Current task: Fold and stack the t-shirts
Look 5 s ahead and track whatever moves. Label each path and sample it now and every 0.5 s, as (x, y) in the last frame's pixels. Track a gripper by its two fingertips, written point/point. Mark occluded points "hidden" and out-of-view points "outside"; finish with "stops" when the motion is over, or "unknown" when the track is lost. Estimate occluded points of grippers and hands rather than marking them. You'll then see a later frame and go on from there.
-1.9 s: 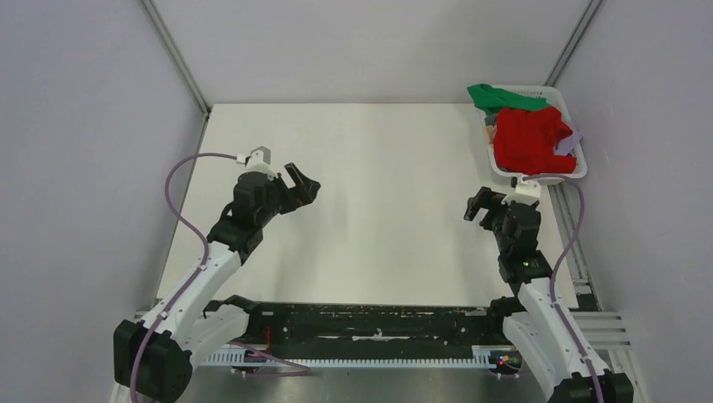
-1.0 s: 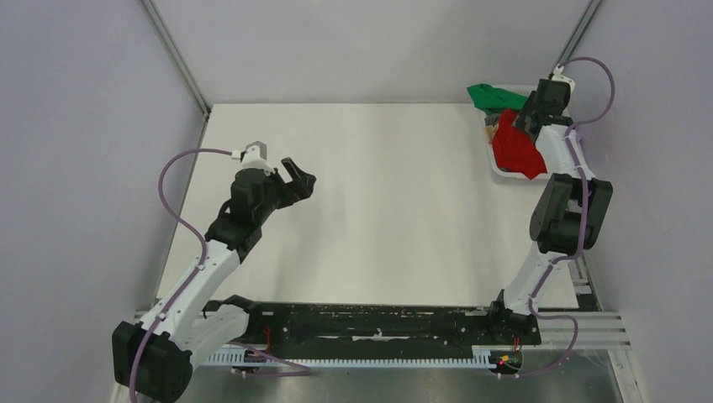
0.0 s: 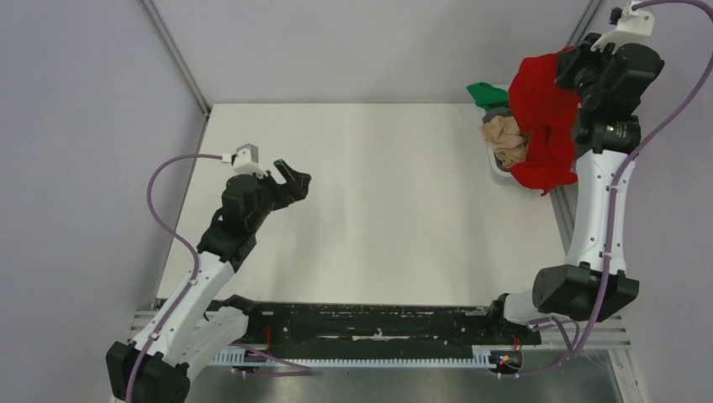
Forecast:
red t-shirt: (548, 120) (442, 103) (385, 183) (378, 205) (380, 207) (380, 207) (379, 206) (361, 189) (342, 183) (349, 214) (354, 225)
robot's left gripper: (282, 184)/(308, 175) (274, 190)/(301, 180) (255, 205)/(280, 188) (260, 230)/(285, 213) (267, 227)/(289, 208) (291, 211)/(291, 211) (287, 205)/(287, 205) (248, 153)/(248, 153) (179, 151)/(179, 151) (226, 144)/(226, 144) (255, 141)/(278, 124)
robot's right gripper: (562, 54)/(564, 54) (438, 48)/(439, 47) (401, 136)/(409, 131) (446, 191)/(479, 188) (448, 212)/(479, 214) (444, 224)/(469, 226) (442, 224)/(442, 224) (466, 161)/(467, 161) (526, 132)/(527, 132) (469, 156)/(469, 156) (426, 146)/(456, 149)

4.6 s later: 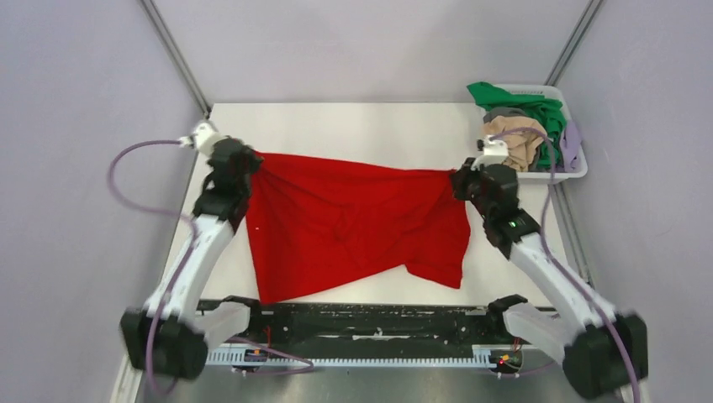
red t-shirt: (352, 222) (355, 226) (357, 227) (360, 215) (359, 202) (356, 197) stops
robot's left gripper: (247, 151)/(247, 150) (255, 132)/(278, 114) (277, 202)/(304, 186) (291, 231)/(315, 216) (290, 192)/(313, 176) (261, 216)/(286, 198) (252, 245)/(271, 228) (257, 243)/(270, 230) (263, 230)/(266, 228) (267, 222)/(267, 222) (268, 224)/(268, 224)
robot's right gripper: (452, 173)/(452, 173) (432, 138)/(463, 142) (432, 195)/(461, 197) (415, 229)/(443, 226) (413, 199)/(441, 200) (438, 199)/(468, 204) (443, 210)/(474, 215) (445, 210)/(476, 215) (449, 210)/(480, 216) (442, 219)/(474, 220) (429, 255)/(454, 249)

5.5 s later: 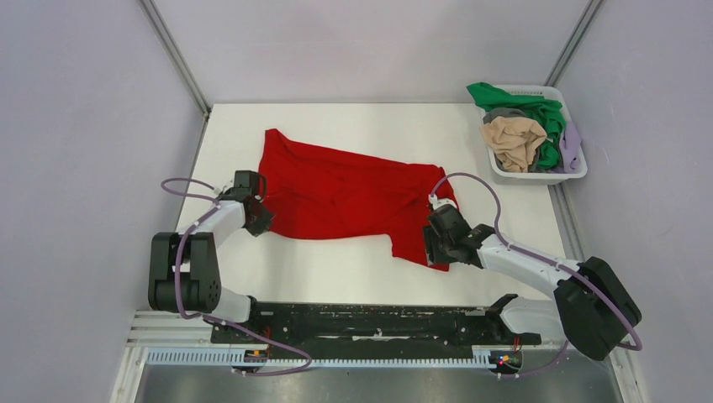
red t-shirt: (356, 196) (356, 195) (350, 184) (342, 171) (342, 174) (353, 216) (365, 229) (367, 228) stops
robot's left gripper: (266, 228)/(266, 228) (266, 229)/(266, 229) (245, 161)/(245, 161) (188, 100)/(188, 100) (118, 131)/(118, 131) (156, 125)/(156, 125) (257, 169)/(257, 169) (272, 156)/(272, 156) (267, 135)/(287, 118) (281, 153)/(305, 138) (282, 204)/(307, 190)
robot's right gripper: (428, 259)/(445, 255) (434, 245)/(434, 245) (446, 167)/(447, 167) (514, 93)/(514, 93) (602, 87)/(603, 87) (572, 92)/(573, 92) (472, 145)/(472, 145) (457, 140)/(457, 140) (437, 117)/(447, 118) (417, 137)/(446, 137) (402, 158)/(427, 158)

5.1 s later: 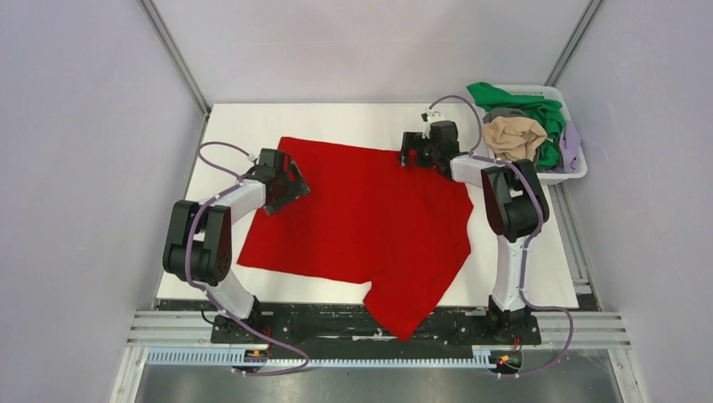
red t-shirt: (364, 223) (364, 221) (364, 220) (366, 220) (368, 207) (368, 191) stops
robot's left gripper: (282, 206)/(306, 193) (278, 207)/(302, 193) (275, 200)/(300, 186) (288, 191)/(314, 180) (290, 186)/(315, 176) (292, 174)/(316, 162) (262, 212)/(289, 196) (244, 253)/(264, 231) (252, 254)/(265, 237) (253, 250)/(263, 237) (257, 252)/(265, 243)
robot's right gripper: (399, 158)/(424, 157) (387, 134)/(411, 133) (400, 138)/(426, 139) (427, 198)/(456, 198) (427, 181)/(456, 182) (429, 151)/(456, 153) (450, 185)/(481, 189) (450, 192)/(481, 196) (453, 189)/(484, 194) stops

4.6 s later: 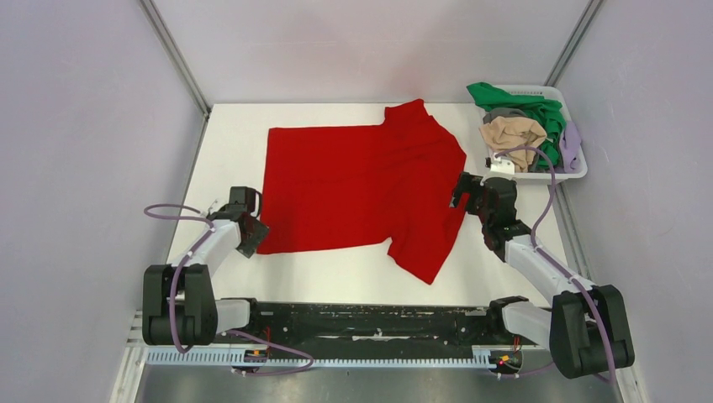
robot's left gripper: (253, 250)/(263, 238) (257, 251)/(265, 244) (264, 245)/(264, 245) (260, 242)/(260, 242) (259, 238)/(259, 238) (258, 239)/(258, 239) (252, 248)/(252, 248) (260, 239)/(260, 239) (262, 217)/(262, 217) (262, 201)/(262, 201) (257, 198)/(270, 183)
robot's right gripper: (454, 190)/(485, 195) (457, 190)/(488, 196) (459, 192)/(491, 197) (416, 226)/(444, 216) (414, 283)/(429, 268) (419, 280)/(420, 280) (434, 303)/(435, 303) (424, 250)/(425, 250) (434, 211)/(435, 211) (439, 188)/(439, 188) (427, 160)/(440, 156)

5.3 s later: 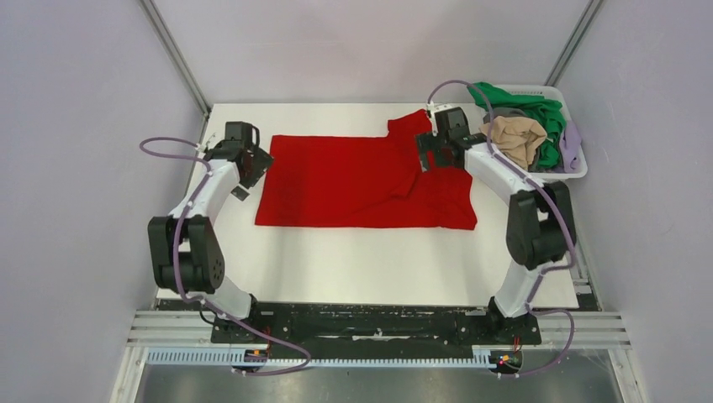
red t-shirt: (370, 180) (370, 180) (370, 180) (370, 180) (370, 193) (370, 212) (369, 227) (370, 233) stops
robot's left gripper: (248, 192)/(266, 168) (266, 208)/(285, 185) (265, 210)/(284, 188) (275, 202)/(295, 181) (281, 203)/(300, 184) (276, 237)/(295, 216) (268, 263)/(288, 241) (265, 265)/(286, 243) (254, 206)/(276, 183) (259, 187)/(276, 173) (263, 187)/(272, 180)
robot's right gripper: (426, 164)/(456, 156) (392, 202)/(417, 194) (367, 177)/(391, 168) (397, 191)/(424, 184) (417, 214)/(445, 209) (423, 247)/(451, 240) (422, 266)/(450, 258) (426, 266)/(455, 260) (416, 204)/(448, 202) (422, 192)/(452, 191) (424, 193)/(454, 192)

